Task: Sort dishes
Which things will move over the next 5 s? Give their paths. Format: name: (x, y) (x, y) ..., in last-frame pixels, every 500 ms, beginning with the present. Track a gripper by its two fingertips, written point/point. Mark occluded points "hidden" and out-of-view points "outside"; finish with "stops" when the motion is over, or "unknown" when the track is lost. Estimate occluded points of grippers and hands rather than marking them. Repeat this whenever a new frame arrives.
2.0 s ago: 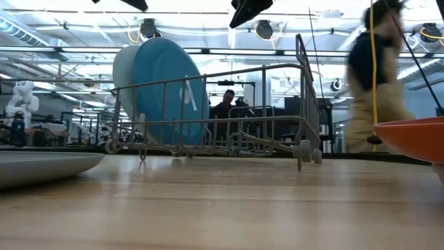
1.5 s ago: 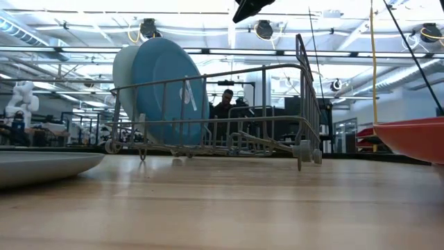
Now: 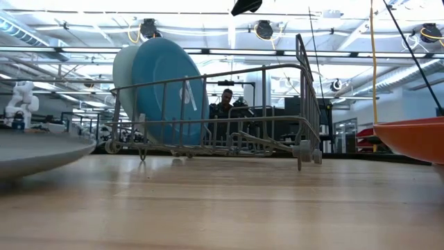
gray plate: (8, 155) (15, 156) (28, 144) (45, 123) (45, 159) (45, 166) (45, 166) (44, 145) (70, 76) (112, 39) (155, 39)
robot's right gripper: (237, 9)/(234, 14) (237, 9)/(233, 14) (237, 9)/(233, 14) (237, 9)/(233, 14) (237, 9)/(233, 14) (237, 10)/(234, 14) (237, 9)/(233, 14) (237, 9)/(234, 14) (240, 6)/(236, 11) outside outside

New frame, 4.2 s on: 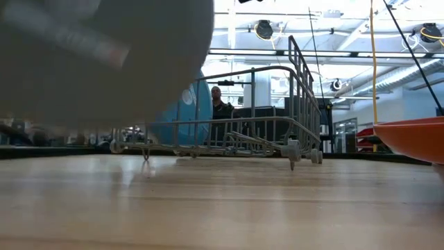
gray plate: (87, 38) (130, 39) (172, 40) (205, 45) (196, 69) (196, 77) (197, 84) (198, 90) stops
robot's left gripper: outside outside outside outside (196, 11)/(196, 11) (199, 21)/(199, 21) (202, 32)/(202, 32) (200, 34)/(200, 34) (196, 29)/(197, 19) outside outside
robot's right gripper: outside/(241, 1) outside stops

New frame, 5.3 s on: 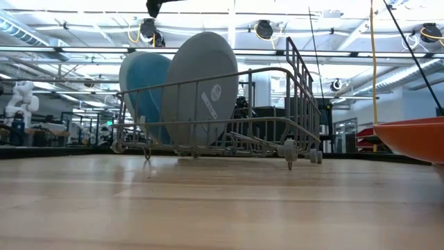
gray plate: (199, 90) (199, 90) (189, 94) (186, 96) (186, 96) (181, 96) (169, 95) (157, 95) (154, 92) (153, 88) (153, 87)
wire dish rack: (219, 116) (219, 116) (220, 117) (220, 117) (220, 117) (217, 117) (209, 116) (201, 116) (203, 116) (208, 115) (209, 115)
blue plate: (168, 99) (168, 99) (167, 100) (166, 101) (166, 101) (162, 99) (150, 96) (139, 93) (136, 90) (135, 87) (135, 86)
pale green plate: (155, 99) (155, 99) (157, 100) (157, 100) (157, 100) (152, 99) (140, 95) (127, 91) (123, 88) (121, 85) (121, 84)
robot's left gripper: outside (218, 23)/(218, 23) (194, 37)/(194, 37) (169, 18)/(169, 18) (157, 28)/(157, 28) (139, 75)/(130, 77) (139, 93)/(132, 96) (130, 101)/(130, 101) (154, 79)/(151, 78) (167, 55)/(158, 49) outside

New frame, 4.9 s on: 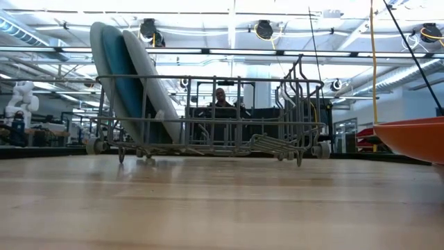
orange plate: (427, 140) (427, 140) (427, 140) (427, 140) (427, 141) (421, 126) (410, 89) (364, 2) (227, 4) (232, 61) (228, 69)
robot's right gripper: outside outside/(375, 2) (442, 76)/(407, 92) (433, 95)/(404, 106) (437, 133)/(406, 136) (419, 138)/(417, 138) (372, 74)/(372, 74) outside outside (259, 40)/(259, 40) (259, 50)/(259, 50)

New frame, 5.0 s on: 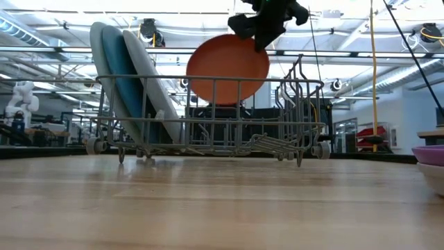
orange plate: (228, 69) (228, 51) (227, 38) (226, 35) (226, 33) (222, 31) (216, 32) (207, 45) stops
robot's left gripper: outside outside outside outside outside (205, 7)/(208, 9) (209, 8)/(209, 8) (206, 17)/(206, 18) (211, 14)/(210, 14) stops
robot's right gripper: (259, 50)/(259, 50) (258, 35)/(258, 35) (260, 10)/(260, 10) (260, 5)/(260, 5) (259, 6)/(259, 6) outside outside outside outside (250, 43)/(250, 43) (217, 29)/(217, 29)

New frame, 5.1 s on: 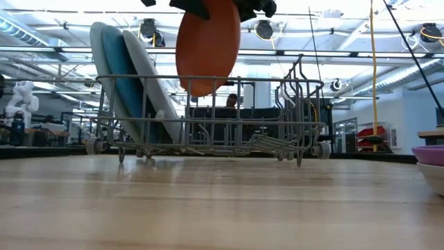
orange plate: (208, 43) (206, 52) (182, 48) (177, 51) (185, 52) (198, 59) (203, 87) (198, 94) (195, 97) (193, 97) (189, 99)
pale green plate: (121, 84) (121, 84) (121, 84) (121, 84) (121, 84) (121, 84) (121, 84) (115, 80) stops
robot's left gripper: (213, 17)/(212, 17) (217, 32)/(214, 33) (215, 36)/(209, 39) (215, 38)/(209, 41) (208, 43)/(208, 43) (211, 51)/(211, 51) (206, 75)/(206, 75) (203, 84)/(202, 84) (204, 83)/(202, 85) (201, 85)/(196, 87) (194, 76)/(187, 80)
robot's right gripper: (216, 28)/(216, 28) (212, 33)/(212, 33) (206, 37)/(206, 37) (202, 33)/(202, 33) (205, 36)/(205, 36) (212, 40)/(212, 40) (213, 36)/(213, 36) (213, 34)/(213, 34) (221, 71)/(221, 71) stops

